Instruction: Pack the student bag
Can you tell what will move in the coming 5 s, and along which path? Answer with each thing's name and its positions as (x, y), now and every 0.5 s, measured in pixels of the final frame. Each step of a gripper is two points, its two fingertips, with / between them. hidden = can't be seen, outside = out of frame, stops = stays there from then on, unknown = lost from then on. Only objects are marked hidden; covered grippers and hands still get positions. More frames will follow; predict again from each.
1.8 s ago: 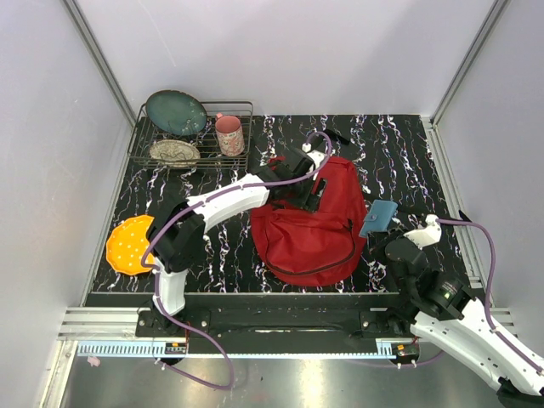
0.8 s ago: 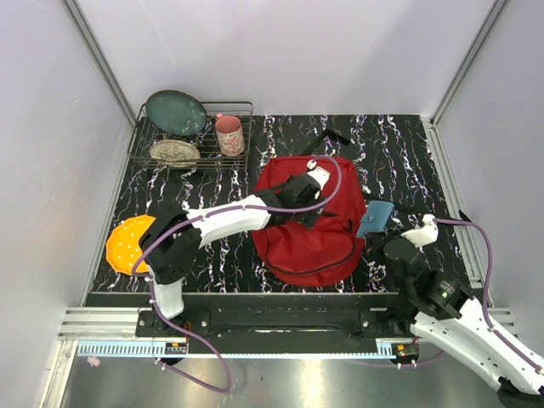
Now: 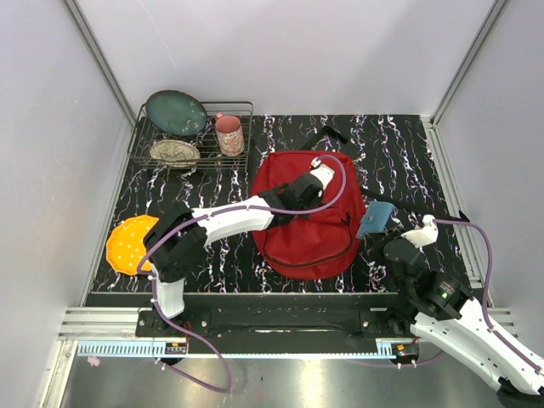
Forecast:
blue wallet: (375, 219) (368, 218) (329, 215) (310, 215) (306, 207) (308, 198) hidden (308, 197) (308, 197) hidden hidden
left gripper: (307, 218)/(303, 216) (304, 213)/(301, 211) (303, 207)/(298, 205) (300, 205)/(296, 204) (298, 205)/(294, 203) (296, 207)/(292, 206) (296, 208)/(292, 207) (297, 207)/(293, 205) (299, 208)/(295, 206) (302, 211)/(295, 208) (307, 215)/(295, 210)
right gripper: (368, 235)/(376, 233) (363, 233)/(371, 231) (324, 230)/(330, 227) (307, 228)/(312, 225) (304, 218)/(308, 215) (304, 207)/(309, 203) (308, 196)/(314, 190) (312, 199)/(315, 190) (312, 203)/(315, 196) (316, 211)/(322, 206) (322, 221)/(332, 218)

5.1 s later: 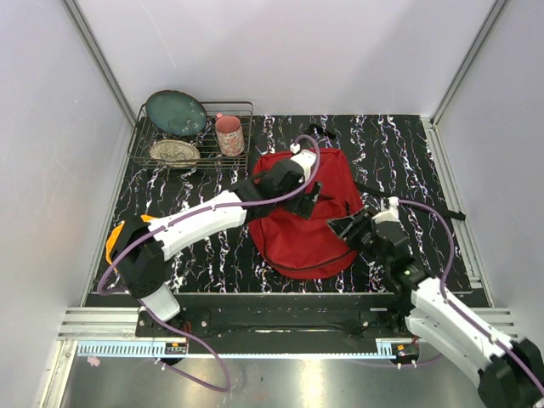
left gripper: (307, 218)/(292, 212) (258, 201)/(254, 214) (265, 206)/(266, 221) (260, 210)/(262, 225) (255, 214)/(258, 228) (251, 217)/(254, 231) (261, 208)/(258, 220) (275, 200)/(267, 210) (281, 198)/(275, 203) (278, 199)/(275, 202) (274, 203)/(271, 205)
right gripper: (327, 223)/(336, 219) (311, 183)/(322, 191) (302, 201)/(311, 205) (291, 202)/(299, 206) (280, 203)/(287, 207) (272, 204)/(278, 207) (279, 204)/(285, 207) (284, 204)/(289, 207) (284, 200)/(288, 204) (284, 198)/(288, 202) (294, 199)/(297, 203)

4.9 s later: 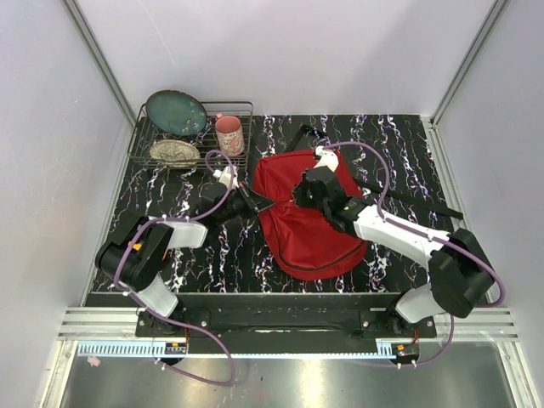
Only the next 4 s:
red backpack: (309, 215) (301, 217) (292, 219) (288, 220) (286, 221) (287, 219) (286, 218) (295, 212) (297, 211)
left gripper: (275, 202)/(273, 205) (264, 205)/(262, 208) (253, 208)/(251, 211) (247, 210)/(245, 213) (244, 212)/(242, 215) (242, 211)/(244, 222) (243, 215)/(251, 232) (267, 196)/(278, 215) (242, 199)/(238, 218)
right gripper: (292, 199)/(296, 202) (305, 200)/(308, 204) (317, 201)/(320, 206) (323, 205)/(325, 209) (329, 211)/(335, 218) (326, 225)/(337, 233) (321, 235)/(335, 244) (315, 232)/(332, 240) (351, 202)/(357, 213)

